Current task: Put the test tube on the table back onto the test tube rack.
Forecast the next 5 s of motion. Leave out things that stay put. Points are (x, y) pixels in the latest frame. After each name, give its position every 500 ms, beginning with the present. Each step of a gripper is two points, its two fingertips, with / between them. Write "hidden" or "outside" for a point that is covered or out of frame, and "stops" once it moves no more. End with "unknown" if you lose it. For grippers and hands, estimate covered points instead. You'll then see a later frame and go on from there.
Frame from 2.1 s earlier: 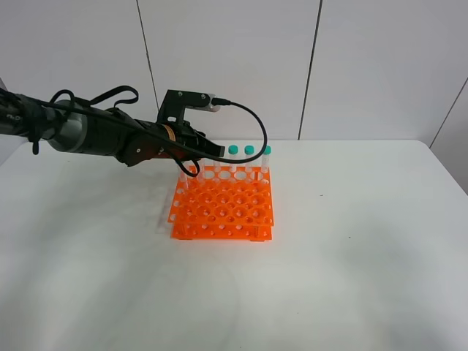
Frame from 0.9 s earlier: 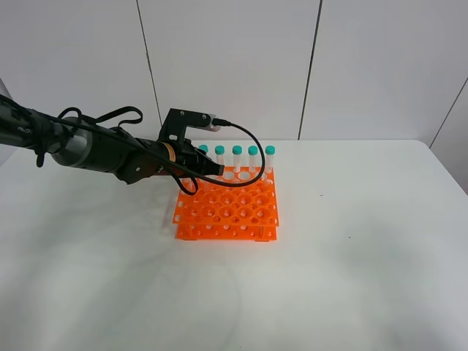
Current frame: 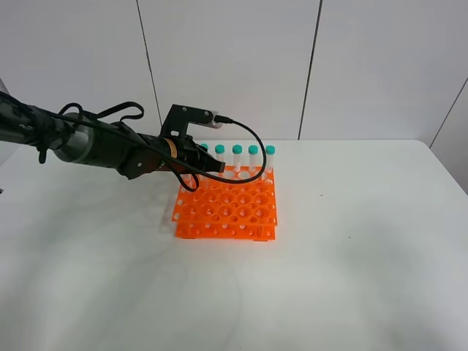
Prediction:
clear test tube with teal cap: (205, 176) (205, 175) (205, 174) (205, 173) (205, 172) (204, 172) (202, 173) (198, 175) (194, 174) (187, 173) (186, 172)
orange test tube rack: (225, 203) (224, 203) (224, 201) (224, 200) (224, 199) (223, 200) (222, 200) (219, 201) (216, 200) (211, 198) (210, 197)
black robot gripper: (210, 163)/(204, 168) (210, 162)/(204, 167) (210, 161)/(204, 166) (210, 161)/(204, 166) (210, 160)/(204, 166) (210, 159)/(203, 165) (208, 160)/(202, 166) (205, 164)/(198, 170) (207, 169)/(198, 175) (212, 170)/(198, 177) (212, 158)/(195, 165)

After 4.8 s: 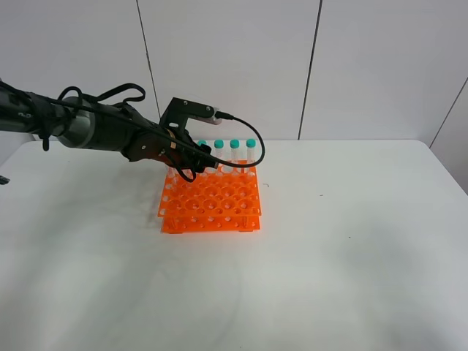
black robot gripper: (213, 163)/(196, 170) (208, 147)/(191, 154) (175, 132)/(155, 140) (98, 146)/(73, 156) (68, 182)/(49, 206) (39, 218)/(25, 256) (12, 225)/(12, 264) outside outside outside outside

